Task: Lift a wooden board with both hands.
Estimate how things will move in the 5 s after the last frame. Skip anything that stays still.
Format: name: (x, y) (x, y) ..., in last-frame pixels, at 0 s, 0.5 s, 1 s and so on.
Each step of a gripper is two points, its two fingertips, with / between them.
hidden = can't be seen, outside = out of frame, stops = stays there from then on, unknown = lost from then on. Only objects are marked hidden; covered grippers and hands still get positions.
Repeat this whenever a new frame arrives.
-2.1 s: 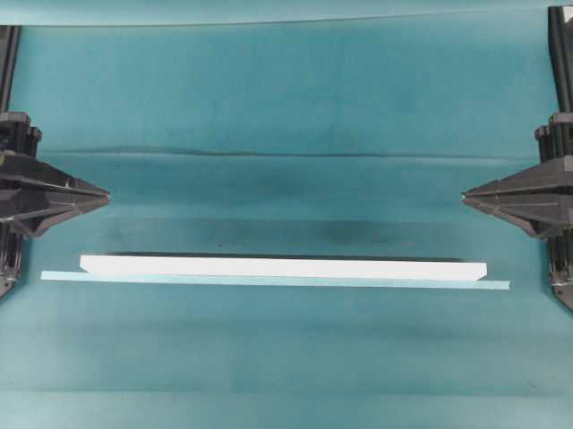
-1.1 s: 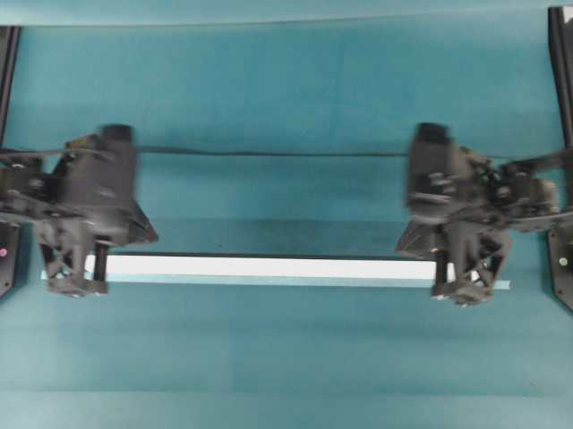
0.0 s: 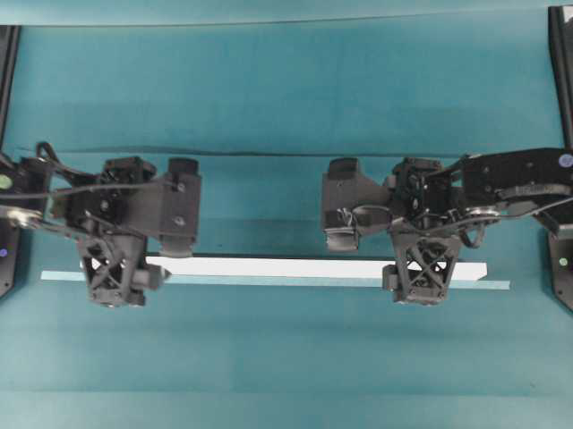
long white wooden board: (283, 268) (283, 268) (283, 268) (283, 267) (284, 266) (286, 265) (284, 254) (286, 241) (285, 228) (284, 215) (284, 202)
robot's left gripper: (179, 221)/(175, 281) (190, 234)/(187, 293) (199, 233)/(198, 290) (197, 233)/(197, 287) (200, 258)/(199, 269) (201, 257)/(201, 267) (196, 243)/(196, 255) (194, 232)/(194, 244) (189, 219)/(189, 232) (182, 198)/(182, 212) (182, 183)/(182, 198)
robot's right gripper: (384, 284)/(385, 223) (368, 291)/(369, 234) (363, 295)/(364, 241) (363, 295)/(365, 244) (363, 276)/(363, 262) (365, 276)/(365, 262) (369, 267)/(370, 252) (375, 253)/(376, 237) (378, 243)/(379, 225) (387, 225)/(388, 206) (391, 215)/(392, 195)

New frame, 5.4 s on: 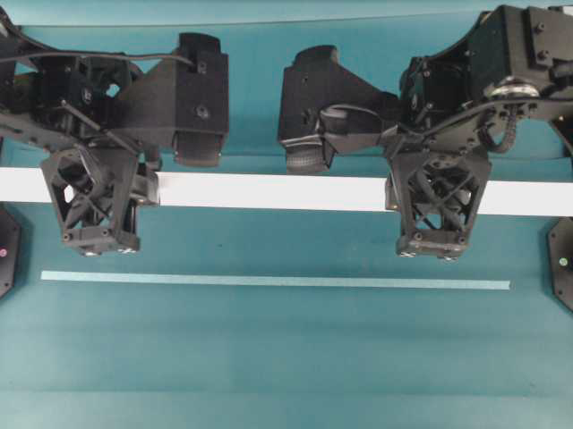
long white wooden board: (285, 192) (285, 190) (285, 188) (291, 197) (302, 212) (287, 234) (285, 244) (283, 254) (285, 262) (284, 268) (282, 269)
robot's left gripper: (181, 177)/(181, 193) (183, 178)/(183, 194) (181, 176)/(181, 192) (180, 177)/(180, 193) (193, 207)/(193, 221) (197, 224)/(197, 237) (199, 233)/(199, 245) (193, 242)/(194, 253) (196, 250)/(197, 261) (197, 257)/(198, 268) (196, 258)/(196, 268)
robot's right gripper: (389, 207)/(390, 187) (386, 203)/(387, 182) (385, 202)/(386, 181) (386, 201)/(387, 180) (377, 219)/(378, 201) (368, 247)/(369, 230) (359, 254)/(359, 239) (353, 267)/(353, 252) (355, 277)/(354, 262) (351, 281)/(351, 267) (349, 282)/(349, 267)

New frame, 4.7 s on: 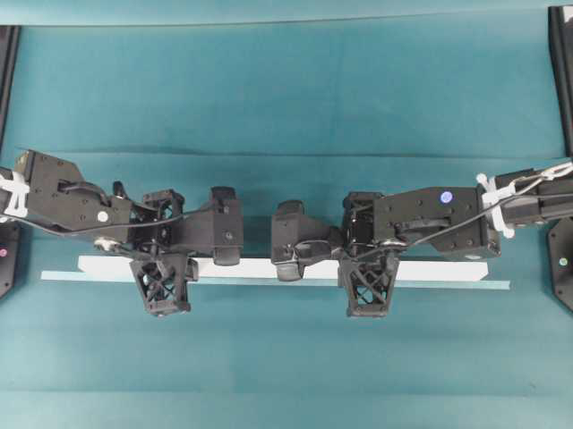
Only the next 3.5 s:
robot's left gripper: (196, 257)/(197, 268) (196, 257)/(197, 268) (198, 257)/(198, 268) (196, 244)/(200, 282) (193, 234)/(196, 291) (182, 213)/(182, 277) (161, 194)/(157, 265) (132, 181)/(125, 256)
robot's right gripper: (350, 281)/(350, 267) (351, 282)/(350, 268) (349, 282)/(349, 267) (348, 297)/(349, 247) (346, 296)/(347, 245) (332, 276)/(333, 218) (339, 262)/(340, 198) (392, 241)/(389, 171)

